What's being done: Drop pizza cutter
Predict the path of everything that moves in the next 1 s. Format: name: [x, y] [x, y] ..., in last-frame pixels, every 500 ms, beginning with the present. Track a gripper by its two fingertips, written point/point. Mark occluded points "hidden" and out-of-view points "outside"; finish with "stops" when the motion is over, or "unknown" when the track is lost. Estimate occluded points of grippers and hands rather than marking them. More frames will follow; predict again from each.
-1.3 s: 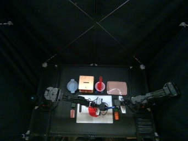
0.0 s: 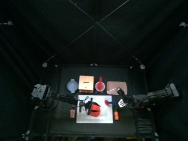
left gripper: [100, 111]/[101, 107] [95, 110]/[96, 106] [92, 110]/[93, 105]
right gripper: [114, 104]/[115, 102] [112, 106]/[114, 104] [109, 110]/[110, 108]

